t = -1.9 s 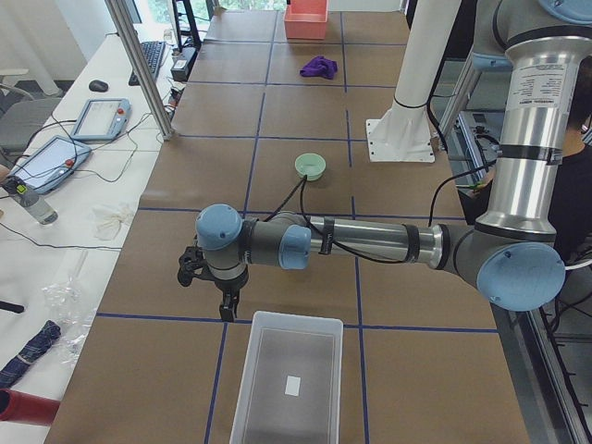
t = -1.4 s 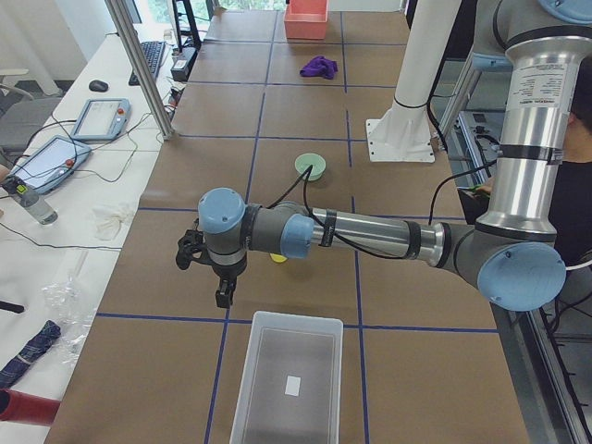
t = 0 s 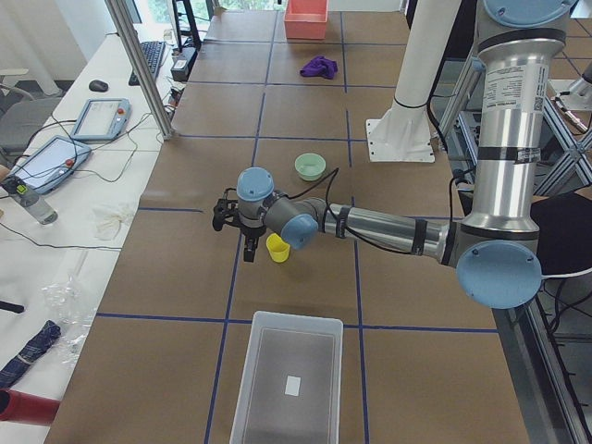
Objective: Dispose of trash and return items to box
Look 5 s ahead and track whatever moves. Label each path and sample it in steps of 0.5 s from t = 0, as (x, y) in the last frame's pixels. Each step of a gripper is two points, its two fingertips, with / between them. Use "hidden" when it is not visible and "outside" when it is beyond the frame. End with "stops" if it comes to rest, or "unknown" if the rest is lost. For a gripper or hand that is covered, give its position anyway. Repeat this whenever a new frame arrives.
yellow cup: (278, 248) (278, 248) (278, 248) (278, 245) (277, 239) (276, 233) (270, 238) (259, 253) (251, 270) (251, 292) (251, 313)
robot's left gripper: (253, 258)/(258, 232) (270, 264)/(274, 239) (276, 266)/(280, 242) (275, 265)/(279, 244) (277, 258)/(278, 254) (278, 247)/(278, 247) (266, 240)/(266, 240) (248, 264)/(248, 263) (241, 298)/(241, 297) (242, 315)/(242, 314) (243, 321)/(244, 320)
robot's right gripper: (280, 5)/outside (280, 5)/outside (278, 5)/outside (279, 5)/outside (279, 5)/outside (278, 5)/outside (283, 6)/outside (291, 22)/(294, 15) (302, 50)/(305, 43) (316, 65)/(316, 56) (324, 69)/(324, 59)

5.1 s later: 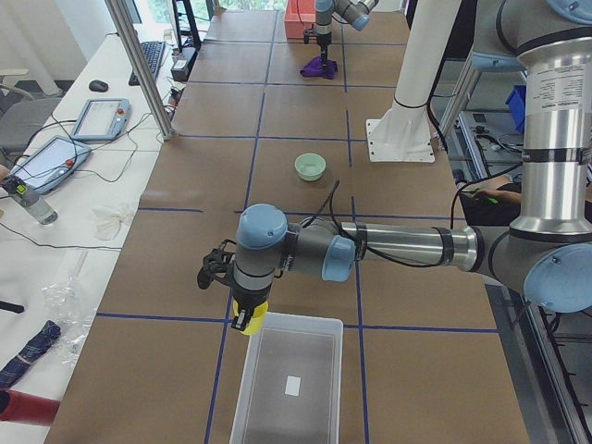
yellow cup: (251, 316) (252, 327) (254, 337) (264, 338) (273, 339) (278, 341) (283, 343) stops
purple cloth: (319, 68) (319, 67) (319, 65) (312, 50) (305, 36) (299, 26) (292, 15) (286, 6) (284, 4) (282, 2) (291, 2)
robot's left gripper: (244, 323)/(244, 322) (246, 338)/(246, 337) (249, 345)/(249, 344) (253, 349)/(254, 348) (270, 347)/(270, 346) (280, 344)/(280, 344) (280, 353)/(283, 344) (269, 343)/(282, 313) (260, 289)/(275, 260) (251, 237)/(263, 210) (265, 203)/(272, 178)
robot's right gripper: (324, 69)/(324, 60) (325, 68)/(325, 63) (324, 57)/(324, 57) (315, 41)/(315, 41) (306, 20)/(306, 20) (296, 1)/(296, 1) outside outside outside outside outside

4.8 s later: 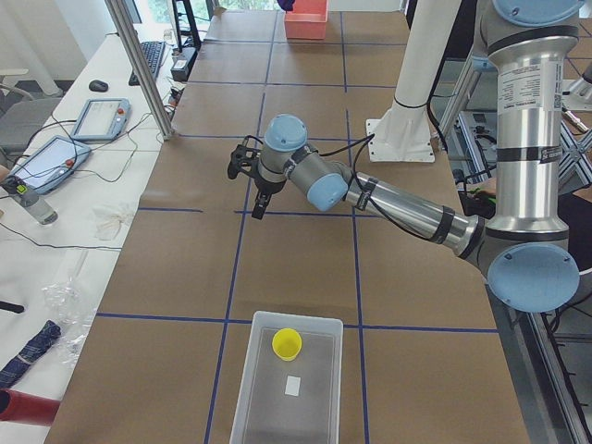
light green bowl: hidden hidden hidden hidden (310, 166) (310, 166) (310, 166) (308, 164) (296, 148) (279, 156) (258, 188)
purple cloth: (286, 2) (299, 2) (307, 4) (308, 10) (308, 17) stops
robot's left gripper: (256, 216)/(266, 190) (275, 191)/(279, 166) (282, 181)/(284, 157) (285, 179)/(286, 157) (303, 179)/(302, 159) (308, 182)/(307, 165) (307, 184)/(306, 173) (308, 177)/(308, 176) (304, 161)/(304, 160) (279, 154)/(279, 153) (262, 170)/(262, 169)
robot's right gripper: outside outside outside outside outside outside outside outside (288, 9)/(289, 2) (285, 10)/(285, 3) (281, 4)/outside

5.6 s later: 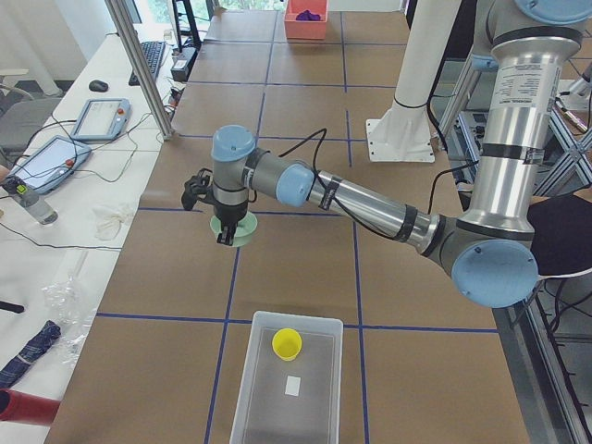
light green bowl: (233, 228) (244, 306) (254, 380) (266, 399) (277, 418) stops
robot's left gripper: (228, 245)/(229, 244) (225, 344)/(225, 343) (259, 414)/(260, 413) (268, 424)/(269, 422) (266, 435)/(270, 405) (237, 399)/(248, 360) (221, 353)/(237, 319) (243, 332)/(255, 299) (253, 323)/(263, 289) stops

